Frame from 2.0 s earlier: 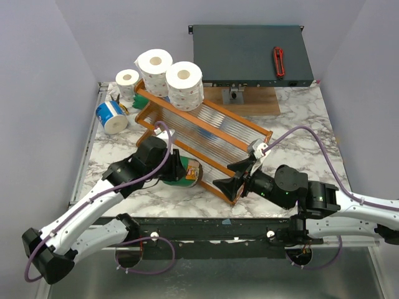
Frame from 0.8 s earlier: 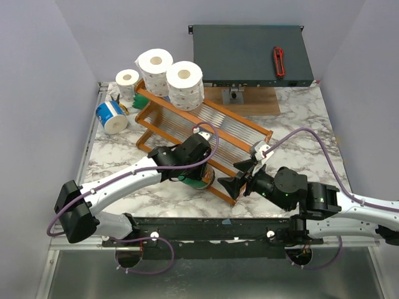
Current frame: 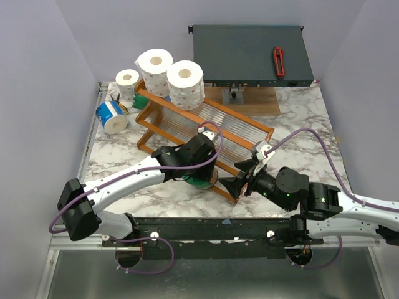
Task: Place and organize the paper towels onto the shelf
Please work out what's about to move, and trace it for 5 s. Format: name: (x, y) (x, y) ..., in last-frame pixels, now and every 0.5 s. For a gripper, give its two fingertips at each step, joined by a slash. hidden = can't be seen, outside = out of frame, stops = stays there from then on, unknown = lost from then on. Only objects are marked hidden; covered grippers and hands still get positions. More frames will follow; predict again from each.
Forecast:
green wrapped paper roll: (200, 174) (201, 174) (201, 174) (201, 175) (203, 180) (207, 181) (207, 182) (206, 182) (205, 184) (203, 190) (204, 189)
robot's left gripper: (200, 171)/(212, 175) (201, 168)/(214, 173) (198, 171)/(212, 175) (200, 173)/(210, 177) (204, 179)/(210, 181) (210, 180)/(216, 184) (207, 176)/(220, 184) (205, 173)/(220, 181) (202, 175)/(217, 183) (194, 173)/(212, 182) (175, 185)/(193, 192)

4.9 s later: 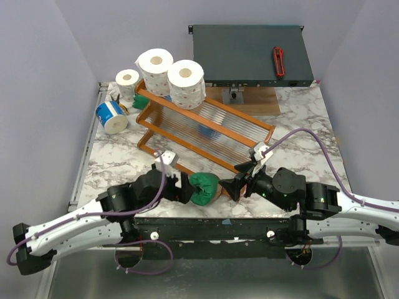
green wrapped paper roll: (204, 189) (203, 189) (203, 189) (203, 189) (205, 185) (207, 181) (211, 178) (214, 175) (218, 172) (221, 170) (225, 169)
robot's left gripper: (177, 182)/(195, 189) (179, 190)/(193, 199) (183, 197)/(197, 206) (186, 202)/(201, 212) (190, 192)/(207, 203) (192, 183)/(209, 194) (196, 178)/(214, 189) (199, 172)/(218, 183) (202, 169)/(221, 179) (206, 168)/(226, 179) (209, 168)/(228, 179)

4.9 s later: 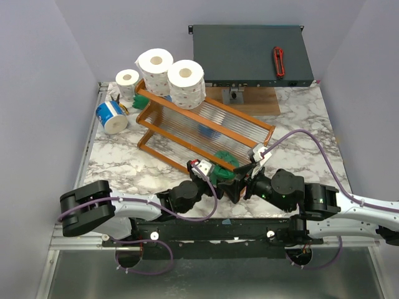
green wrapped paper roll: (224, 169) (230, 169) (233, 168) stops
robot's left gripper: (209, 168)/(228, 179) (216, 169)/(234, 181) (220, 167)/(238, 179) (220, 167)/(237, 179) (214, 168)/(232, 180) (196, 171)/(215, 179) (157, 162)/(177, 156) (159, 154)/(176, 147) (166, 152)/(175, 142) (170, 144)/(174, 135) (173, 136)/(174, 133)
robot's right gripper: (219, 183)/(233, 170) (219, 184)/(233, 170) (219, 185)/(233, 172) (217, 186)/(231, 172) (216, 185)/(231, 171) (221, 180)/(238, 165) (219, 176)/(237, 164) (232, 162)/(252, 156) (233, 164)/(253, 159) stops

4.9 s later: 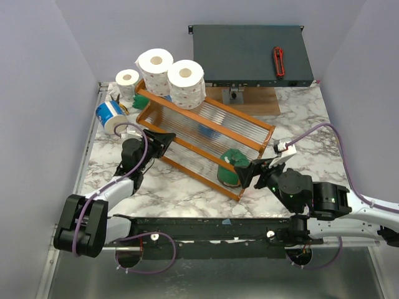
green wrapped paper roll: (233, 168) (236, 171) (240, 174) (244, 178) (249, 180) (252, 182) (253, 184) (253, 183) (255, 180) stops
wooden tiered shelf: (204, 139) (209, 142) (213, 144) (218, 148) (222, 150) (226, 152) stops
white patterned paper roll: (156, 72) (162, 74) (169, 75) (174, 78) (176, 82) (179, 84) stops
white patterned paper roll: (186, 84) (193, 86) (199, 88) (204, 92) (208, 95) (211, 97) stops
robot's left gripper: (172, 139)/(174, 133) (174, 135)/(175, 134) (183, 136)/(183, 136) (187, 142)/(187, 142) (191, 146)/(191, 146) (197, 147)/(197, 147) (191, 156)/(194, 151) (179, 160)/(185, 153) (178, 156)/(185, 148) (178, 152)/(185, 144) (155, 149)/(165, 139)
robot's right gripper: (236, 166)/(255, 160) (234, 166)/(254, 160) (233, 166)/(252, 160) (235, 165)/(255, 160) (238, 166)/(260, 164) (233, 169)/(255, 166) (220, 173)/(243, 166) (236, 165)/(252, 166) (243, 165)/(261, 171) (262, 159)/(280, 168) (258, 157)/(279, 163)

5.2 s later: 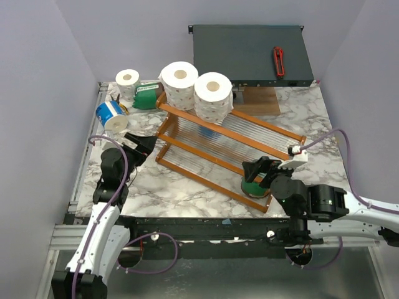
green wrapped paper roll: (256, 179) (256, 179) (256, 179) (265, 181) (273, 184) (277, 185) (281, 186) (284, 185) stops
wooden tiered shelf: (228, 151) (228, 151) (228, 151) (235, 152) (244, 156) (247, 159) stops
white patterned paper roll: (180, 85) (180, 85) (180, 85) (188, 88) (195, 94) (199, 98) (201, 99) (199, 101) (198, 103) stops
white patterned paper roll: (213, 98) (213, 98) (213, 98) (222, 99) (231, 105) (234, 109) (237, 110) (236, 111) stops
robot's left gripper: (146, 148)/(156, 137) (143, 132)/(155, 127) (153, 133)/(165, 130) (165, 135)/(171, 134) (174, 142)/(177, 142) (176, 147)/(178, 147) (179, 148)/(181, 148) (177, 151)/(179, 150) (175, 152)/(177, 152) stops
robot's right gripper: (244, 162)/(266, 164) (228, 171)/(250, 165) (223, 176)/(243, 166) (223, 174)/(243, 164) (223, 174)/(242, 164) (231, 169)/(250, 163) (250, 164)/(271, 166) (245, 166)/(268, 168) (222, 179)/(243, 174) (224, 190)/(235, 187) (239, 185)/(249, 185)

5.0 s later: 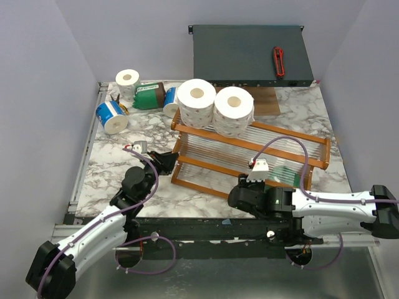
green wrapped paper roll: (286, 184) (286, 179) (286, 168) (293, 163) (305, 164) stops
wooden tiered shelf: (247, 160) (246, 155) (247, 148) (256, 145) (269, 146) (272, 147) stops
white patterned paper roll: (196, 103) (195, 101) (195, 98) (205, 96) (222, 97) (225, 99) stops
white patterned paper roll: (233, 112) (232, 108) (232, 102) (242, 100) (258, 101) (261, 102) stops
robot's left gripper: (175, 153)/(176, 153) (175, 152)/(176, 152) (178, 152)/(180, 152) (186, 151)/(187, 151) (201, 152)/(203, 152) (193, 160)/(205, 161) (164, 146)/(180, 136) (185, 130)/(200, 122) (191, 119)/(206, 112) (194, 123)/(208, 117) (201, 119)/(207, 117)
robot's right gripper: (238, 185)/(248, 185) (248, 182)/(259, 185) (250, 171)/(261, 175) (250, 165)/(262, 171) (250, 165)/(264, 171) (246, 165)/(264, 171) (242, 163)/(259, 168) (237, 166)/(254, 168) stops

